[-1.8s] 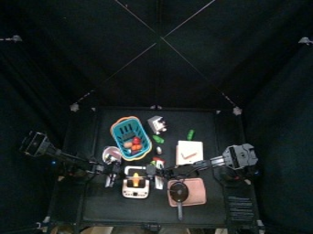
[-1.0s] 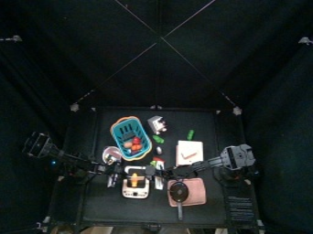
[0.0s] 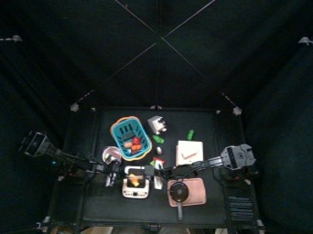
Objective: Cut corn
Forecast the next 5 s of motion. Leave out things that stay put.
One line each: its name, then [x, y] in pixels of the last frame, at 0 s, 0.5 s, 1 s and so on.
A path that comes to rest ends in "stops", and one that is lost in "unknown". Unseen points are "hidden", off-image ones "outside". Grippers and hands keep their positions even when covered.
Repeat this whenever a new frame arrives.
yellow toy corn tip half: [133, 177] [133, 177] [133, 177] [133, 177] [132, 177] [132, 176] [132, 174] [132, 173] [131, 171] [131, 168] [131, 168]

